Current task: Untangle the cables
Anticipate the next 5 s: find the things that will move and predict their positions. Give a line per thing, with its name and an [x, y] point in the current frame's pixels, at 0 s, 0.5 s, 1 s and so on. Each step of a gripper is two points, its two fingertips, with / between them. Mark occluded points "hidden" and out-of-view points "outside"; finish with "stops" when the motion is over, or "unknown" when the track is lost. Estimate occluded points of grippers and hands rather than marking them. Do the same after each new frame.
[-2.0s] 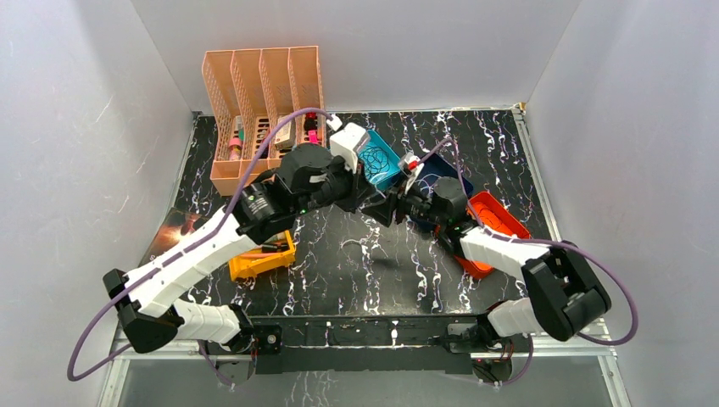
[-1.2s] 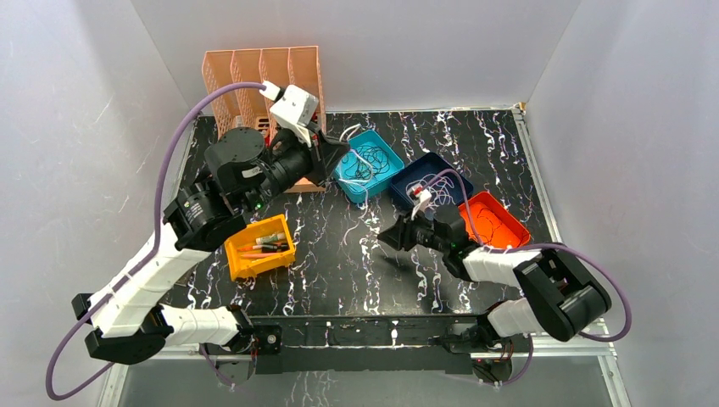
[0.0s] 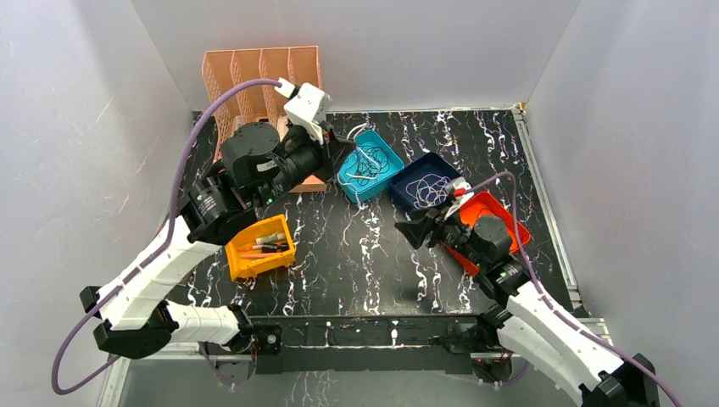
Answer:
white cable: [359, 168] [370, 170] [376, 171] [379, 169] [383, 167] [399, 173] [417, 174] [449, 149] [469, 138] [463, 141] [450, 162]
robot's left gripper: [354, 141]/[355, 142] [368, 150]/[369, 151] [375, 155]/[376, 156] [383, 154]/[385, 155] [382, 155]/[384, 156] [371, 151]/[390, 163] [362, 153]/[390, 169] [359, 157]/[389, 175] [359, 161]/[390, 178] stops
robot's right gripper: [395, 222]/[410, 211] [383, 208]/[399, 190] [372, 183]/[390, 159] [352, 174]/[368, 151] [356, 158]/[356, 158] [378, 155]/[378, 155] [398, 157]/[398, 157] [439, 123]/[439, 123] [460, 116]/[460, 116] [435, 130]/[435, 130] [429, 160]/[429, 160]

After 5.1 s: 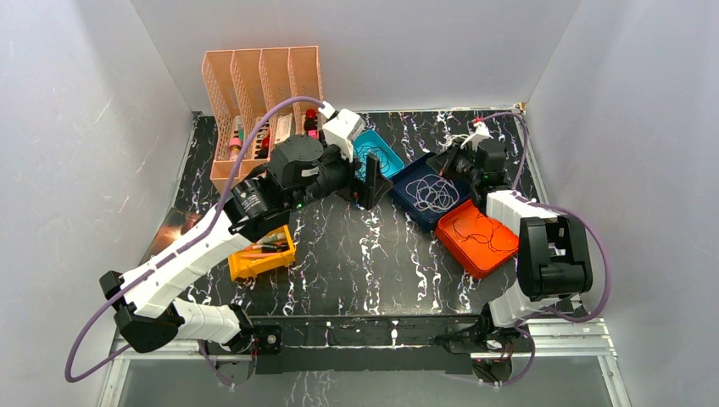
white cable: [447, 168] [445, 176] [436, 190] stops
robot's right gripper: [429, 159]/[429, 159] [428, 172]/[428, 172] [427, 184]/[427, 184] [423, 196]/[423, 196] [421, 195]/[427, 196] [423, 186]/[434, 187] [428, 174]/[444, 175] [432, 172]/[450, 173] [436, 174]/[454, 175] [439, 188]/[457, 189] [439, 180]/[459, 181]

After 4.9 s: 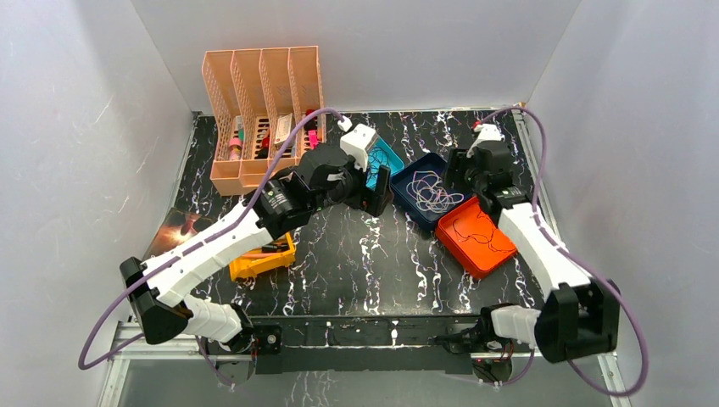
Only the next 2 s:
robot's left gripper: [362, 179]/[393, 195] [324, 201]/[360, 210] [263, 201]/[303, 196] [242, 202]/[283, 193] [239, 203]/[279, 195]
robot's right gripper: [442, 174]/[463, 176] [440, 188]/[463, 189] [455, 190]/[486, 193] [467, 186]/[501, 191] [469, 185]/[503, 190]

